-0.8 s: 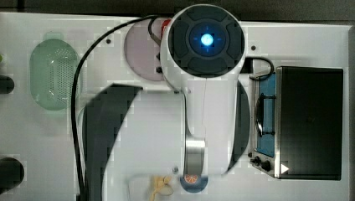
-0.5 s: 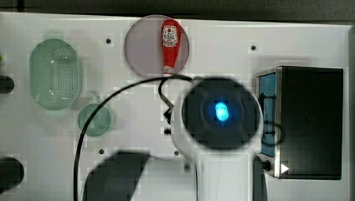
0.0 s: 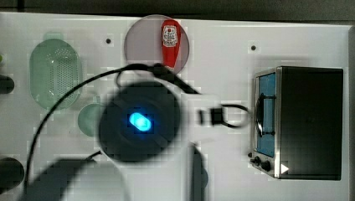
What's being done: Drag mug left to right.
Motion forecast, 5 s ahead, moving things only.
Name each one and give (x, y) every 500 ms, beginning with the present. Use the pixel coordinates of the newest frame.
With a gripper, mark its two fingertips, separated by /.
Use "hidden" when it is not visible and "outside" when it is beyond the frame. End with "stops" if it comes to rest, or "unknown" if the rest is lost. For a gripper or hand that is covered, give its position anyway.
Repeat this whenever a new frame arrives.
green mug: (96, 119) hidden hidden hidden (96, 119) (96, 119) (103, 120) (123, 119) (136, 118) (148, 117) (165, 116)
gripper: (182, 135)/(151, 110) (128, 134)/(101, 125) (117, 132)/(92, 127) (120, 125)/(96, 122) (127, 131)/(111, 129) (119, 128)/(111, 127) (127, 124)/(119, 122) (145, 122)/(138, 120) (162, 120)/(155, 119) (169, 120)/(162, 119) (185, 117)/(178, 116)

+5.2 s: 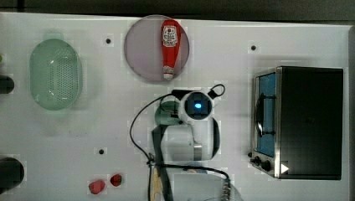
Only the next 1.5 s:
green mug: (172, 115) (189, 115) hidden hidden
gripper: (194, 118)/(187, 117) (216, 120)/(208, 119) (227, 118)/(208, 117) (210, 111)/(182, 101)

